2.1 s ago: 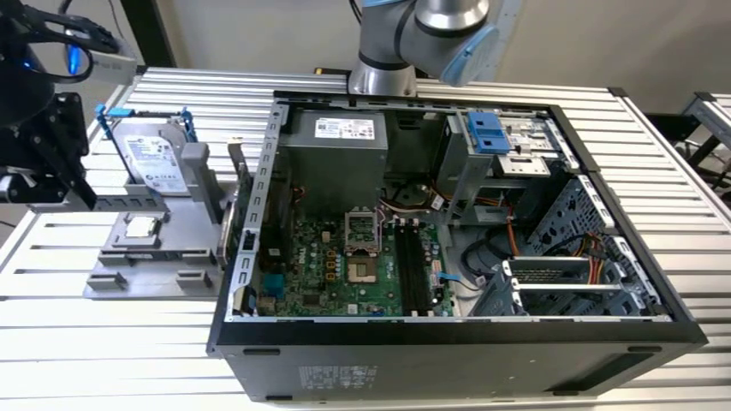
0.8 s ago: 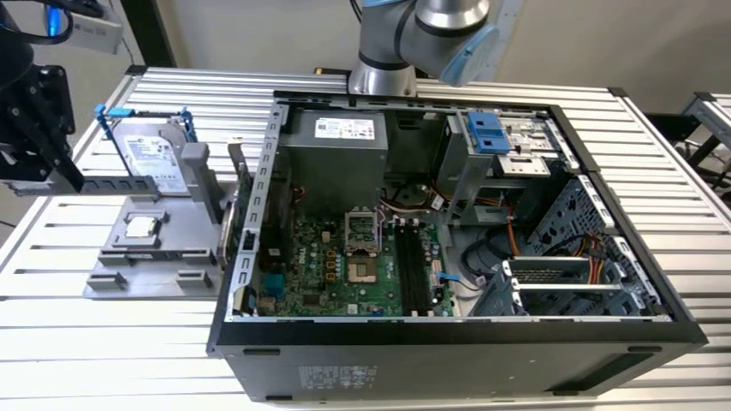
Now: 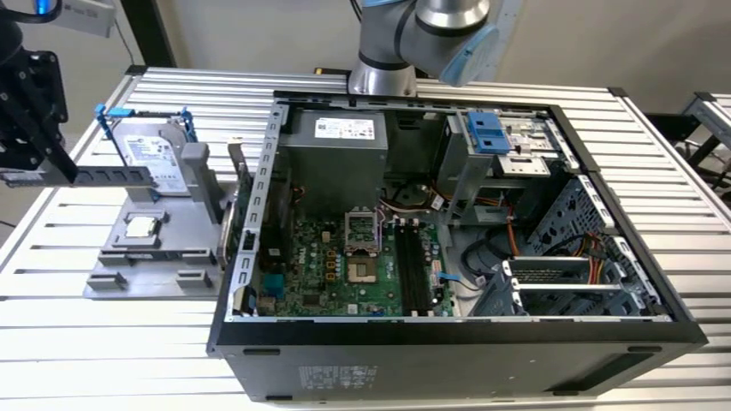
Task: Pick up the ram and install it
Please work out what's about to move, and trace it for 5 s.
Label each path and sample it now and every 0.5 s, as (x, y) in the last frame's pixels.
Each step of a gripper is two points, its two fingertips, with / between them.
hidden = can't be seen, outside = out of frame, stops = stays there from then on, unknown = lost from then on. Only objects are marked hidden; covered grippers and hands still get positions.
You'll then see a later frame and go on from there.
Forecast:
RAM stick: (79, 177) (81, 177) (84, 177) (87, 177) (89, 177) (98, 177) (112, 177) (125, 178) (138, 178) (151, 178) (163, 178)
gripper: (66, 176)/(66, 176) (67, 176)/(67, 176) (67, 176)/(67, 176) (68, 176)/(68, 176) (76, 176)/(76, 176) (89, 176)/(89, 176) (103, 176)/(103, 176) (116, 176)/(116, 176) (130, 177)/(130, 177) (144, 177)/(144, 177) (157, 177)/(157, 177)

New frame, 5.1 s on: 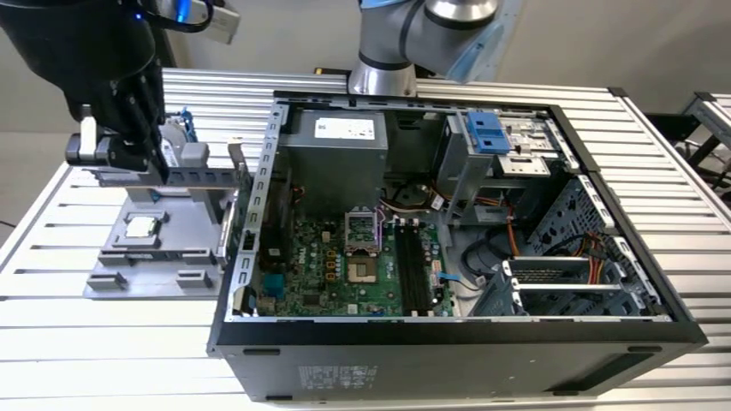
RAM stick: (166, 178) (181, 178) (197, 179) (213, 179) (229, 179) (240, 179) (248, 179) (257, 179) (268, 179) (286, 179) (297, 179)
gripper: (160, 177)/(160, 177) (176, 177)/(176, 177) (193, 177)/(193, 177) (209, 178)/(209, 178) (223, 178)/(223, 178) (235, 178)/(235, 178) (238, 178)/(238, 178) (246, 178)/(246, 178) (261, 178)/(261, 178) (278, 179)/(278, 179) (289, 179)/(289, 179)

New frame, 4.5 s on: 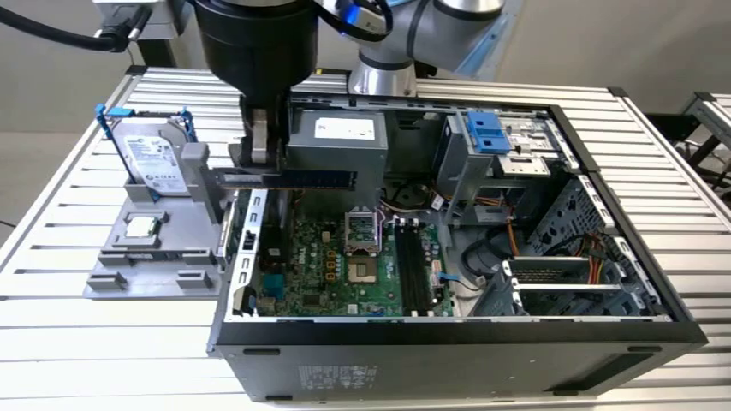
RAM stick: (286, 179) (297, 179) (307, 179) (315, 179) (324, 179) (332, 179) (340, 179) (347, 179) (355, 179) (362, 179) (372, 180)
gripper: (278, 179)/(278, 179) (289, 179)/(289, 179) (301, 179)/(301, 179) (312, 179)/(312, 179) (318, 179)/(318, 179) (326, 180)/(326, 180) (334, 180)/(334, 180) (342, 180)/(342, 180) (349, 180)/(349, 180) (356, 180)/(356, 180) (365, 180)/(365, 180)

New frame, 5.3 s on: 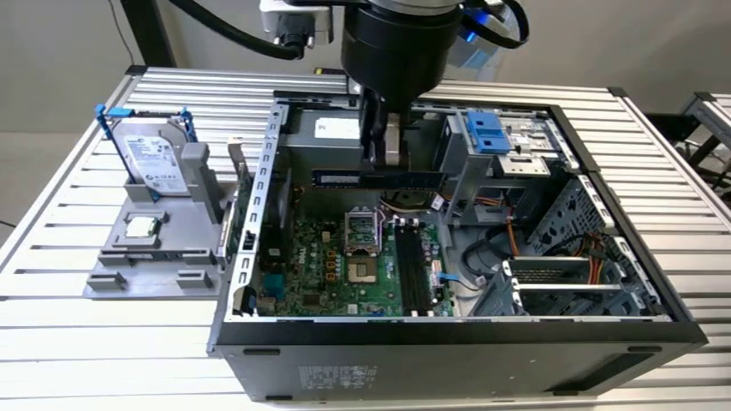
RAM stick: (378, 180) (384, 180) (389, 180) (395, 180) (398, 181) (400, 182) stops
gripper: (371, 180)/(371, 180) (378, 180)/(378, 180) (385, 181)/(385, 181) (388, 181)/(388, 181) (390, 181)/(390, 181) (392, 182)/(392, 182) stops

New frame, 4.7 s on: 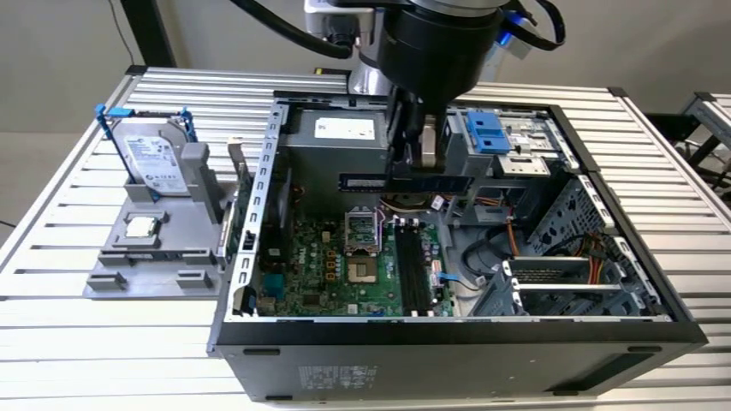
RAM stick: (404, 184) (404, 184) (405, 184) (407, 184) (413, 184) (419, 184) (422, 184) stops
gripper: (395, 184)/(395, 184) (396, 184)/(396, 184) (396, 184)/(396, 184) (399, 184)/(399, 184) (404, 184)/(404, 184) (410, 184)/(410, 184) (413, 184)/(413, 184) stops

